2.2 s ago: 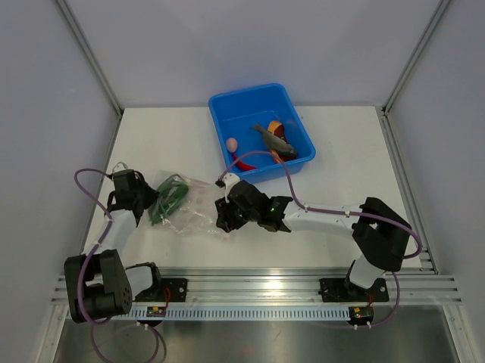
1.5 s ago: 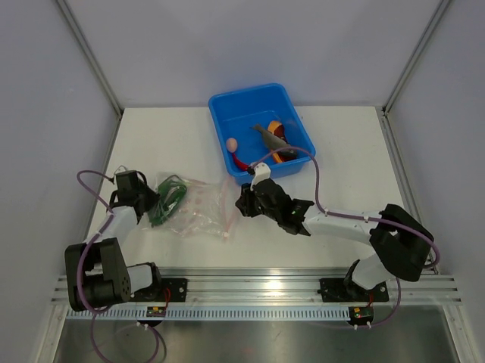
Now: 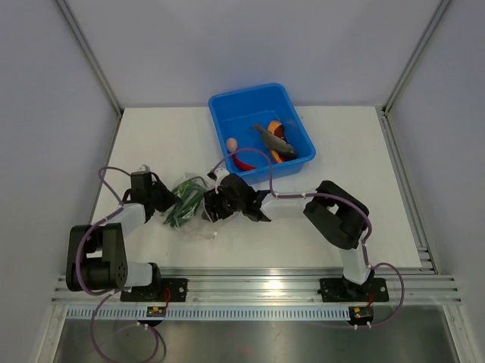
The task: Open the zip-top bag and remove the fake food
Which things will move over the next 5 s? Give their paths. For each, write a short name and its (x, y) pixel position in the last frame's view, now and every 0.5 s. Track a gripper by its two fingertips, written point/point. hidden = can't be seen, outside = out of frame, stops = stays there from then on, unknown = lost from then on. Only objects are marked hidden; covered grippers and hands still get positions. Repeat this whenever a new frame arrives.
green toy cucumber: (188, 206) (185, 206) (182, 206) (179, 206) (188, 206) (185, 205) (184, 205) (186, 207) (190, 208) (200, 208) (203, 209)
toy green onions: (184, 199) (182, 198) (179, 198) (177, 197) (182, 197) (183, 198) (181, 199) (172, 194) (165, 190) (171, 195) (173, 200)
robot's left gripper: (178, 198)/(178, 198) (177, 198)/(177, 198) (177, 198)/(177, 198) (178, 198)/(178, 198) (179, 199)/(179, 199) (178, 200)/(178, 200) (174, 196)/(174, 196) (165, 189)/(165, 189) (162, 181)/(162, 181) (167, 191)/(167, 191) (166, 192)/(166, 192)
robot's right gripper: (203, 217)/(213, 211) (196, 231)/(208, 219) (192, 224)/(208, 209) (183, 211)/(202, 196) (196, 193)/(214, 187) (197, 196)/(212, 195) (204, 204)/(220, 203) (216, 213)/(231, 211) (212, 218)/(228, 217) (205, 218)/(223, 217) (207, 210)/(227, 213)

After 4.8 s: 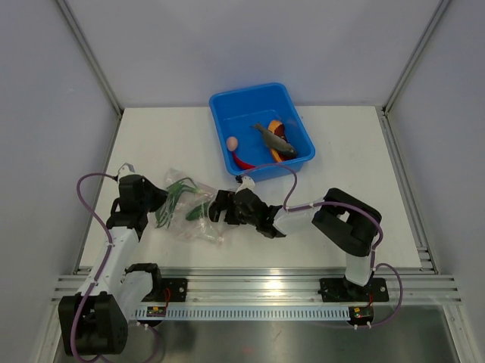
green toy cucumber: (202, 209) (204, 209) (203, 211) (200, 215) (197, 217) (195, 220) (195, 220) (203, 209) (211, 199) (237, 171) (253, 147)
robot's left gripper: (166, 192)/(166, 192) (166, 193)/(166, 193) (166, 196)/(166, 196) (165, 195)/(165, 195) (165, 194)/(165, 194) (165, 194)/(165, 194) (165, 194)/(165, 194) (163, 195)/(163, 195) (158, 197)/(158, 197) stops
robot's right gripper: (206, 213)/(225, 215) (216, 212)/(238, 209) (217, 219)/(236, 205) (214, 226)/(226, 204) (209, 229)/(217, 206) (209, 231)/(214, 215) (212, 230)/(216, 219) (220, 221)/(225, 210) (231, 210)/(237, 199) (254, 187)/(263, 179) (263, 163)/(273, 158)

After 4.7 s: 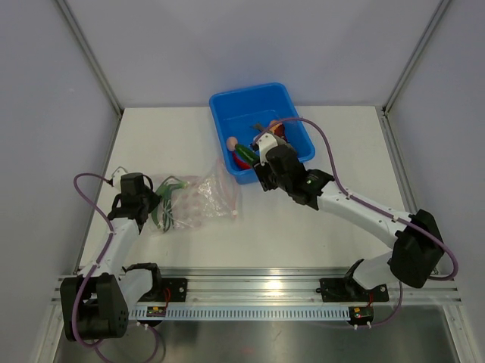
clear zip-top bag: (196, 199) (196, 199) (196, 199) (196, 199) (196, 199) (195, 200) (194, 201) (190, 204) stops
green toy cucumber: (249, 157) (256, 138) (252, 147) (260, 149) stops
robot's left gripper: (155, 197)/(155, 197) (155, 197)/(155, 197) (155, 197)/(155, 197) (155, 197)/(155, 197) (156, 197)/(156, 197) (156, 197)/(156, 197) (156, 198)/(156, 198) (156, 198)/(156, 198) (156, 198)/(156, 198) (154, 195)/(156, 193) (146, 200)/(162, 183)
robot's right gripper: (260, 176)/(270, 170) (263, 156)/(273, 151) (255, 151)/(268, 145) (247, 156)/(262, 150) (234, 178)/(245, 172) (236, 188)/(245, 183) (225, 198)/(233, 192) (212, 210)/(219, 202) (215, 211)/(221, 202) (218, 206)/(224, 197) (215, 212)/(221, 203)

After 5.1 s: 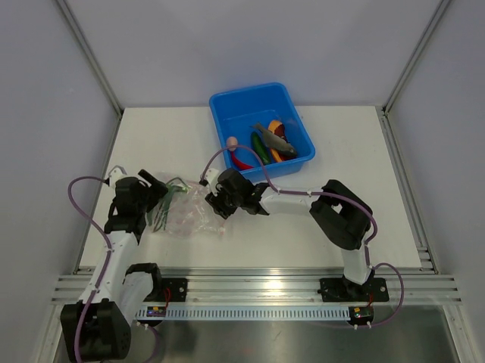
toy green onions: (166, 203) (165, 202) (164, 202) (164, 201) (165, 194) (167, 192) (168, 194) (171, 203) stops
robot's left gripper: (146, 201)/(163, 184) (143, 202)/(159, 184) (146, 194)/(160, 179) (161, 187)/(161, 187) (163, 177)/(163, 177) (166, 175)/(166, 175) (169, 176)/(169, 176) (159, 183)/(174, 171) (168, 173)/(186, 165) (192, 183)/(209, 179) (198, 189)/(207, 188)

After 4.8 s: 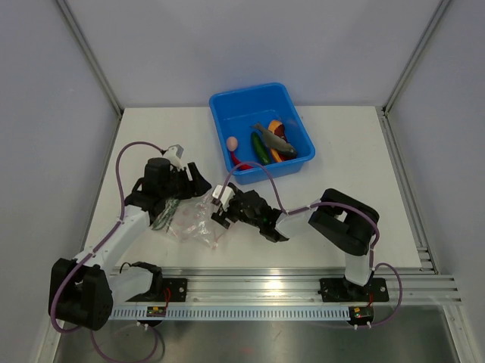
pinkish toy egg: (232, 144) (232, 144) (232, 144) (232, 144) (235, 143) (238, 141) (241, 144) (242, 146) (242, 148) stops
robot's left gripper: (195, 188)/(210, 185) (203, 191)/(203, 191) (205, 192)/(205, 192) (192, 191)/(208, 188) (199, 182)/(216, 180) (201, 176)/(207, 175) (202, 180)/(204, 180) (206, 187)/(208, 187) (207, 190)/(209, 190) (213, 191)/(214, 191) (216, 192)/(216, 192)
robot's right gripper: (212, 213)/(221, 194) (209, 211)/(218, 192) (212, 213)/(220, 195) (213, 210)/(222, 193) (221, 203)/(233, 189) (210, 216)/(218, 200) (209, 215)/(217, 198) (209, 214)/(217, 195) (207, 212)/(217, 194) (210, 208)/(220, 190) (210, 200)/(221, 184)

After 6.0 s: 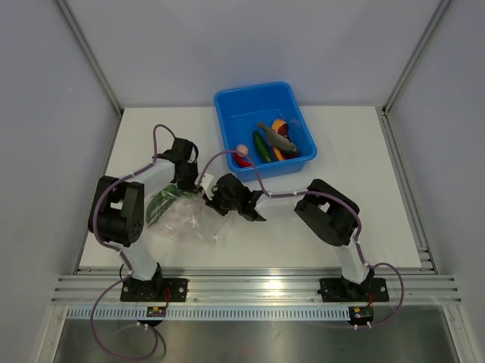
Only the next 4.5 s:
robot's left gripper: (197, 191)/(198, 191) (172, 183)/(188, 177) (157, 182)/(179, 170) (165, 191)/(177, 185) (164, 181)/(164, 181) (159, 181)/(159, 181) (161, 183)/(161, 183) stops
robot's right gripper: (210, 205)/(210, 205) (214, 205)/(214, 205) (214, 204)/(214, 204) (214, 204)/(214, 204) (212, 201)/(212, 201) (210, 206)/(212, 201) (213, 211)/(215, 206) (214, 205)/(216, 201) (217, 200)/(219, 198) (213, 201)/(219, 193)

